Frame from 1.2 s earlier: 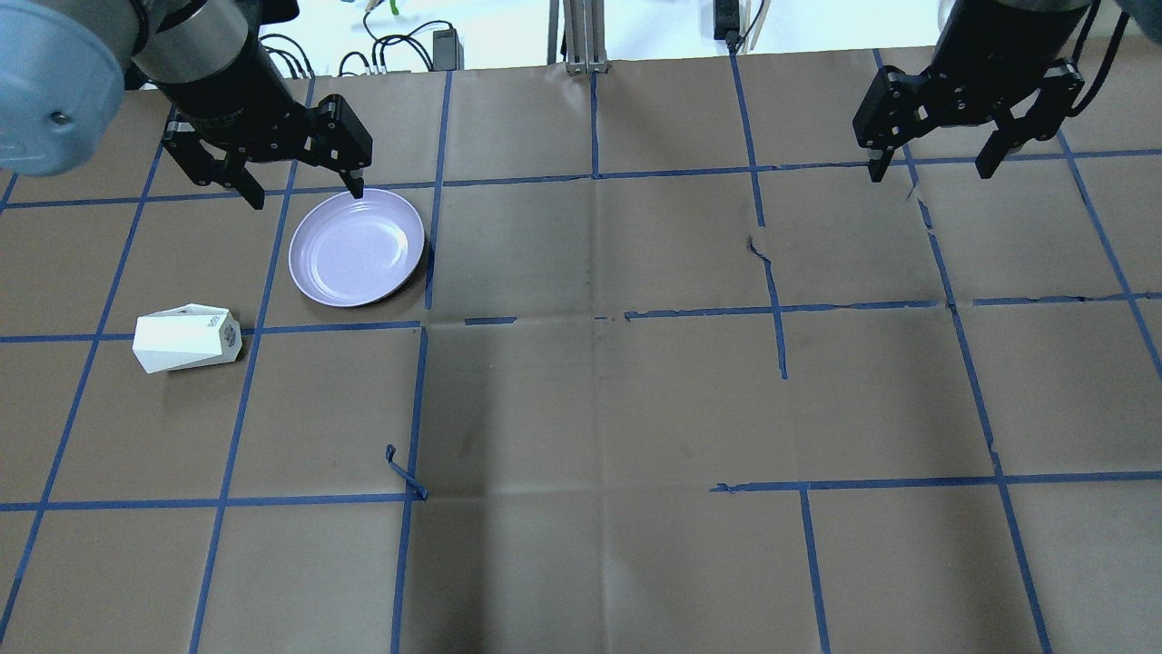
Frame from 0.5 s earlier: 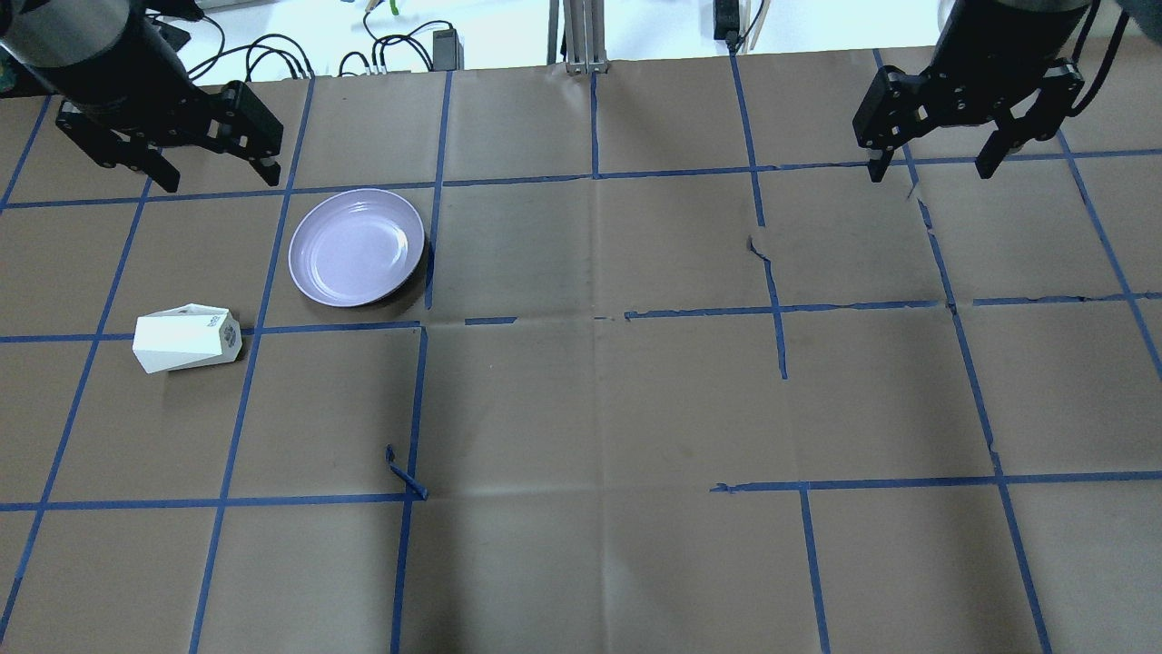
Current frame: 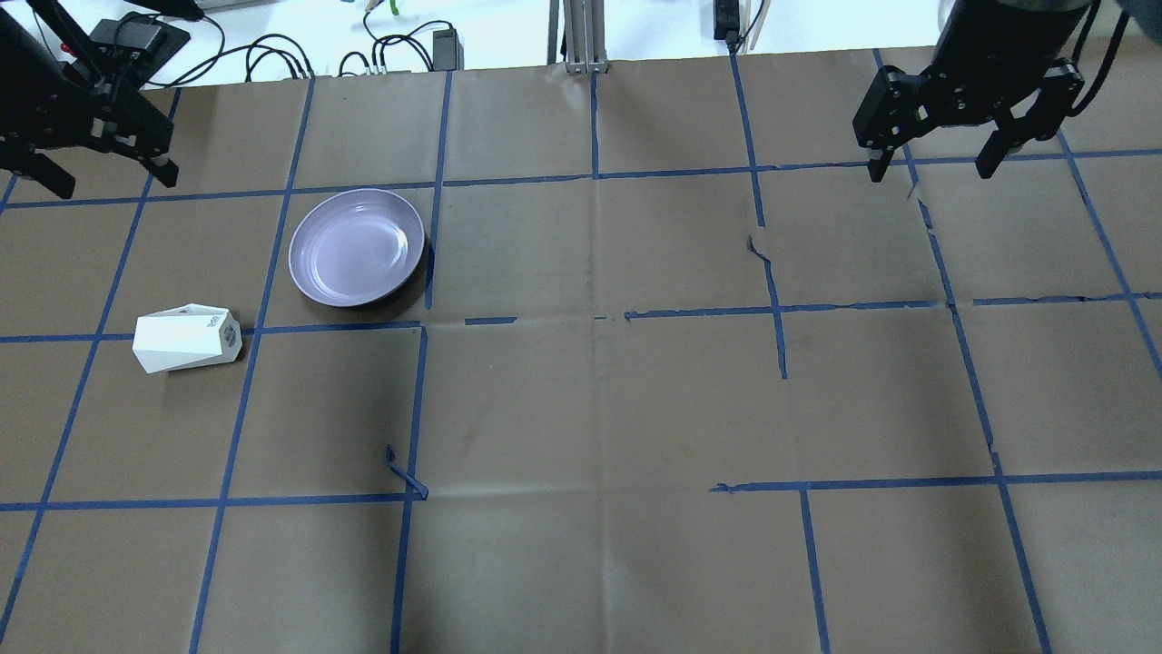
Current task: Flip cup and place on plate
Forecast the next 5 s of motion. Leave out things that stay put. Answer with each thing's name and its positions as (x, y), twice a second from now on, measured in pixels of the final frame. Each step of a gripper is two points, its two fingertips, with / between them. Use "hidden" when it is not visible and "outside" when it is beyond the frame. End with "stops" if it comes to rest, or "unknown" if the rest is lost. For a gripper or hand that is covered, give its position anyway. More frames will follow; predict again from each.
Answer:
white faceted cup: (187, 338) (187, 338) (187, 338) (187, 338) (187, 338) (187, 338) (187, 338) (190, 336) (196, 323) (195, 290) (206, 258)
robot's left gripper: (20, 204)/(115, 194) outside outside outside (19, 342)/(30, 322) (95, 335)/(99, 313) (130, 336)/(132, 317) (162, 334)/(163, 319) (188, 319)/(189, 315) (173, 286)/(173, 285) (208, 241)/(210, 241)

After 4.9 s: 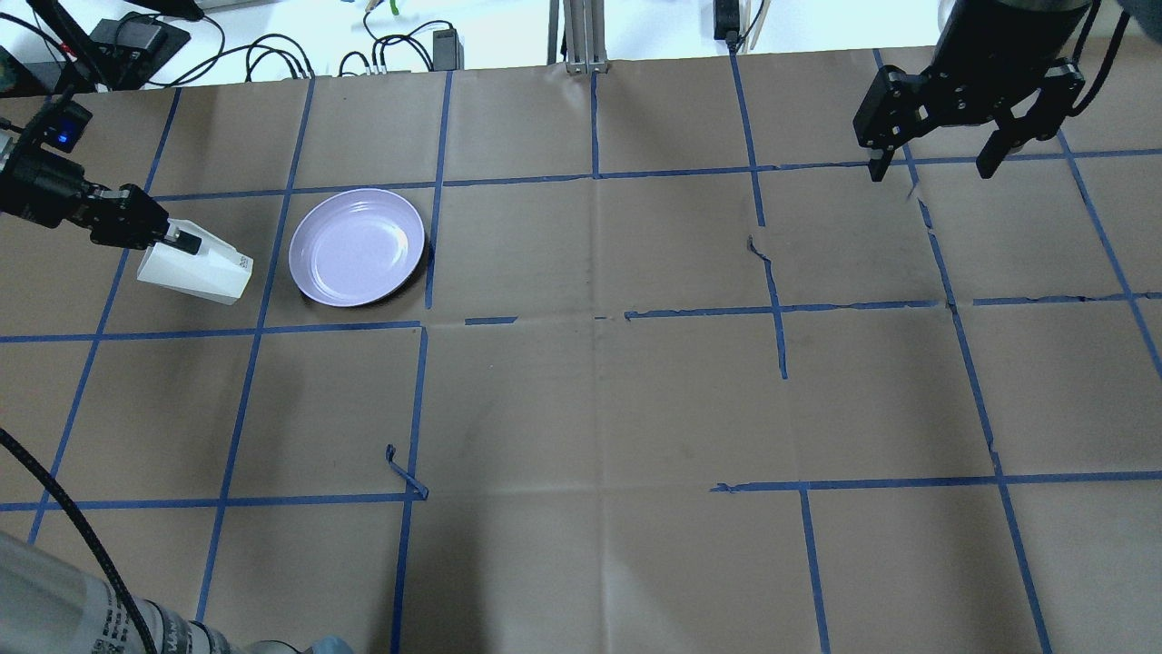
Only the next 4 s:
white faceted cup: (194, 263) (260, 231) (309, 222) (330, 229) (348, 237) stops
robot's left gripper: (197, 249)/(198, 248) (277, 218)/(279, 218) (336, 219)/(339, 220) (367, 231)/(370, 233) (371, 234)/(379, 238) (342, 219)/(382, 240) (300, 194)/(368, 213) (266, 181)/(350, 190) (268, 200)/(354, 205)

